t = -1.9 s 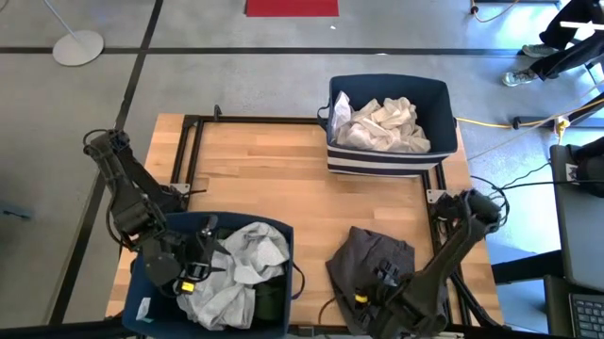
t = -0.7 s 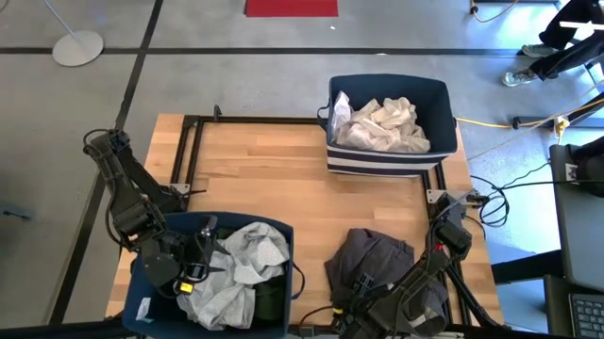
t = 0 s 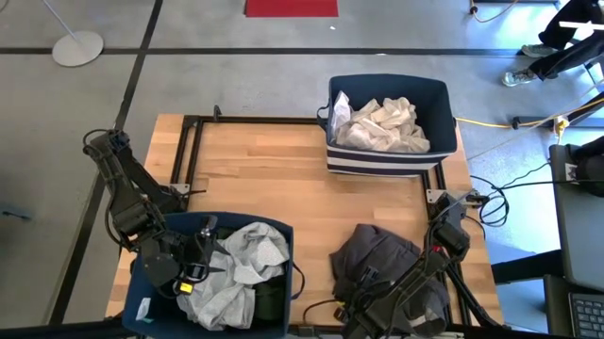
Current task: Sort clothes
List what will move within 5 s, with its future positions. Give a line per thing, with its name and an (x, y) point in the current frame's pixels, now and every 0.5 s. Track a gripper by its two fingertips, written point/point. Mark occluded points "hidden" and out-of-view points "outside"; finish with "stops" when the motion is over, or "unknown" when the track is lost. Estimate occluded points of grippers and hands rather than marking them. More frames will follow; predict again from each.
dark grey garment: (387, 277) (391, 271) (347, 254) (326, 233) (287, 224) (248, 216) (233, 225) (233, 246) (234, 267) (230, 273) (225, 270)
robot's left gripper: (230, 256)/(225, 269) (230, 256)/(225, 269) (230, 256)/(225, 270) (229, 256)/(225, 270) (217, 245)/(210, 259) (196, 209)/(188, 223) (174, 175)/(163, 190) (178, 166)/(169, 181) (187, 163)/(181, 177) (193, 171)/(187, 186) (203, 179)/(200, 194)
robot's right gripper: (348, 282)/(349, 281) (356, 268)/(356, 268) (335, 254)/(335, 254) (329, 224)/(329, 223) (312, 177)/(312, 176) (260, 167)/(261, 166) (238, 237)/(238, 236) (229, 285)/(229, 285) (219, 235)/(219, 230) (231, 250)/(230, 229) (299, 232)/(303, 208)

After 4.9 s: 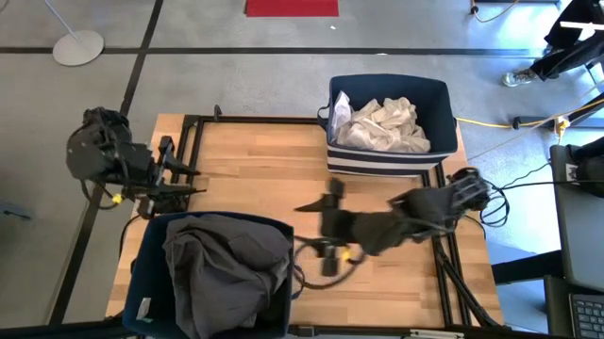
robot's left gripper: (201, 176)/(197, 190) (208, 175)/(207, 185) (208, 183)/(208, 185) (210, 192)/(210, 192) (207, 164)/(207, 164) (221, 171)/(221, 171) (233, 188)/(233, 188) (237, 195)/(237, 195) stops
robot's right gripper: (286, 236)/(289, 211) (311, 231)/(313, 220) (334, 222)/(334, 219) (344, 209)/(344, 207) (343, 201)/(343, 199) (343, 200)/(343, 198) (345, 214)/(344, 212) (360, 212)/(360, 210) (369, 195)/(369, 194) (377, 189)/(377, 187) (378, 188)/(378, 186)

